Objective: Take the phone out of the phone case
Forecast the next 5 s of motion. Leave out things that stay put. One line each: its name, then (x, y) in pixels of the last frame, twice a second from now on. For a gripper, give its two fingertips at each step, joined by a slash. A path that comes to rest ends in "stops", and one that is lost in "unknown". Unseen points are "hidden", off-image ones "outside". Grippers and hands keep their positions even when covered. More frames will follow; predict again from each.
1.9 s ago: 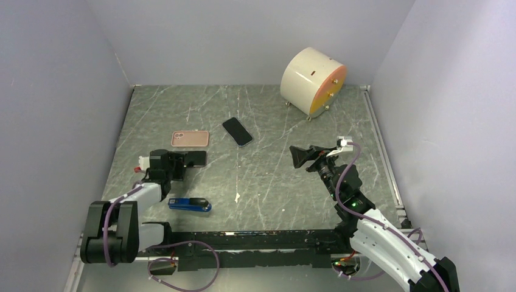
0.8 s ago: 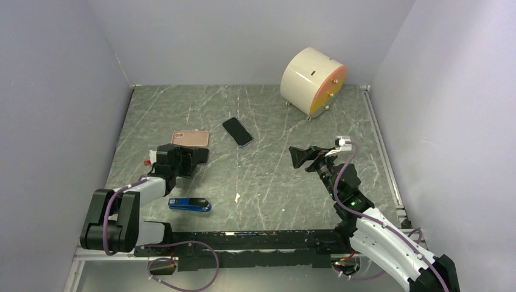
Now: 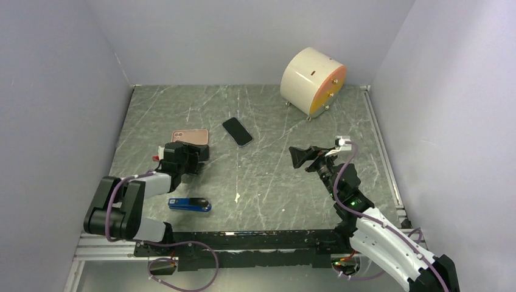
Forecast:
robot's left gripper: (202, 163)/(205, 147) (191, 149)/(202, 133) (188, 147)/(204, 135) (211, 145)/(229, 138) (216, 151)/(235, 147) (212, 153)/(231, 149) (211, 154)/(231, 150) (208, 154)/(228, 151) (208, 151)/(228, 147) (192, 149)/(213, 143) (189, 151)/(210, 144)
robot's right gripper: (291, 147)/(310, 146) (279, 152)/(298, 148) (269, 145)/(288, 139) (275, 147)/(295, 141) (277, 145)/(298, 140) (278, 145)/(299, 140) (278, 145)/(299, 140) (278, 145)/(299, 140) (275, 148)/(295, 142) (253, 147)/(270, 137) (240, 147)/(256, 137)

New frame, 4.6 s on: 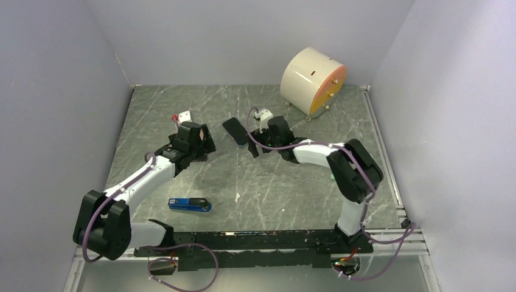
black phone with blue edge: (237, 131) (242, 139) (247, 146) (253, 158) (258, 173) (259, 172) (257, 166) (254, 161) (253, 158) (252, 157) (245, 147)
clear phone case: (237, 131) (242, 139) (247, 146) (253, 158) (258, 173) (259, 172) (257, 166) (254, 161) (253, 158) (252, 157) (245, 147)
robot's left gripper: (190, 151)/(211, 144) (189, 150)/(210, 143) (189, 150)/(209, 143) (189, 150)/(209, 143) (188, 148)/(208, 141) (189, 149)/(210, 142) (204, 150)/(222, 143) (225, 153)/(239, 147) (236, 155)/(247, 151) (242, 152)/(245, 151) (239, 141)/(240, 141)
robot's right gripper: (249, 148)/(266, 138) (239, 146)/(254, 135) (237, 145)/(250, 135) (255, 176)/(269, 165) (256, 185)/(271, 171) (253, 179)/(265, 168) (255, 183)/(268, 171) (251, 171)/(264, 160) (247, 166)/(261, 155) (245, 168)/(258, 156) (248, 155)/(263, 143)

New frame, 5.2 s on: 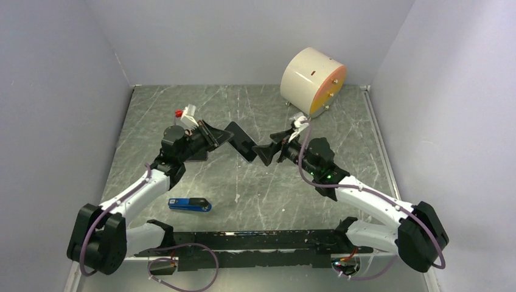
black phone with blue edge: (241, 141) (238, 135) stops
clear phone case: (241, 141) (238, 135) stops
robot's left gripper: (232, 134)/(233, 133) (222, 127)/(223, 126) (223, 124)/(223, 124) (228, 126)/(228, 126) (229, 124)/(229, 124) (235, 129)/(235, 129) stops
robot's right gripper: (253, 147)/(269, 135) (255, 146)/(266, 137) (252, 146)/(260, 139) (252, 139)/(254, 137) (251, 134)/(251, 133) (247, 137)/(247, 136) (248, 150)/(250, 141) (248, 154)/(248, 147) (247, 153)/(247, 147) (246, 152)/(247, 148) (245, 154)/(245, 151)

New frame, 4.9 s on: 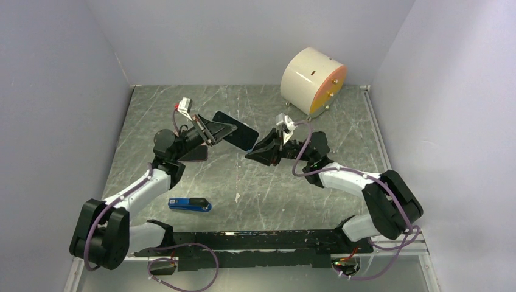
black phone with blue edge: (235, 131) (236, 136) (234, 132) (232, 133) (232, 133) (233, 133) (229, 137) (226, 142) (225, 151) stops
clear phone case: (235, 131) (236, 136) (234, 132) (232, 133) (232, 133) (233, 133) (229, 137) (226, 142) (225, 151) stops
robot's left gripper: (237, 127)/(237, 127) (237, 132)/(237, 131) (235, 127)/(235, 127) (233, 128)/(233, 128) (233, 128)/(233, 128) (236, 130)/(236, 130) (233, 128)/(234, 128) (230, 143)/(230, 144) (230, 150)/(231, 151) stops
robot's right gripper: (245, 154)/(246, 150) (245, 156)/(246, 149) (246, 161)/(245, 150) (244, 154)/(243, 149) (242, 154)/(242, 152) (242, 151)/(242, 150) (246, 156)/(247, 146) (243, 168)/(242, 156) (238, 170)/(237, 163) stops

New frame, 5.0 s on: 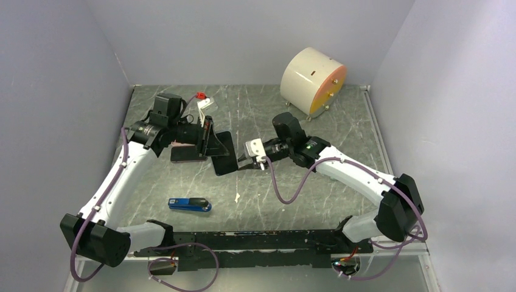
black phone with blue edge: (223, 153) (223, 150) (223, 150) (224, 147) (224, 142) (225, 137) (229, 136) (229, 136) (229, 137) (227, 135) (225, 134)
clear phone case: (223, 153) (223, 150) (223, 150) (224, 147) (224, 142) (225, 137) (229, 136) (229, 136) (229, 137) (227, 135) (225, 134)
robot's left gripper: (230, 152)/(230, 153) (230, 149)/(230, 150) (231, 148)/(231, 149) (230, 150)/(230, 151) (224, 140)/(225, 140) (227, 132)/(228, 132) (231, 130)/(232, 130) (232, 130)/(233, 130) (232, 131)/(232, 131) (230, 127)/(230, 127) (230, 125)/(230, 125)
robot's right gripper: (237, 169)/(236, 163) (238, 165)/(236, 159) (236, 160)/(234, 156) (245, 156)/(247, 141) (250, 150)/(258, 135) (246, 149)/(252, 143) (249, 142)/(252, 139) (249, 140)/(252, 137) (249, 142)/(251, 139) (246, 138)/(248, 136) (240, 142)/(241, 140)

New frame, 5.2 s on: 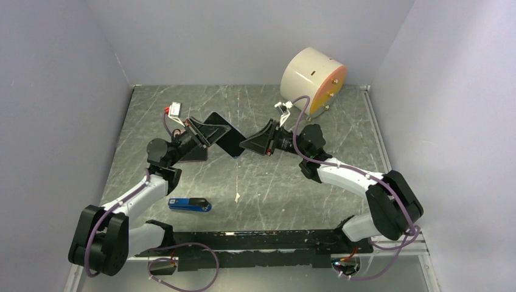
black phone with blue edge: (225, 135) (226, 135) (230, 134) (238, 126) (240, 122) (241, 122) (244, 124) (250, 128) (256, 132) (262, 137) (266, 143)
clear phone case: (225, 135) (226, 135) (230, 134) (238, 126) (240, 122) (241, 122) (235, 121) (220, 117) (206, 112) (178, 122) (150, 141)
robot's left gripper: (230, 126)/(230, 126) (232, 126)/(232, 127) (236, 129)/(238, 130) (223, 131)/(232, 137) (234, 140)/(240, 142) (241, 142)/(246, 145) (243, 134)/(247, 135) (237, 125)/(238, 125) (217, 120)/(218, 120) (174, 127)/(175, 126) (154, 145)/(154, 143)
robot's right gripper: (239, 144)/(240, 142) (238, 144)/(239, 142) (237, 144)/(237, 144) (248, 135)/(248, 135) (250, 131)/(250, 131) (250, 131)/(250, 131) (250, 135)/(250, 135) (252, 141)/(252, 141) (264, 143)/(264, 143) (269, 147)/(270, 147) (273, 151)/(274, 151)

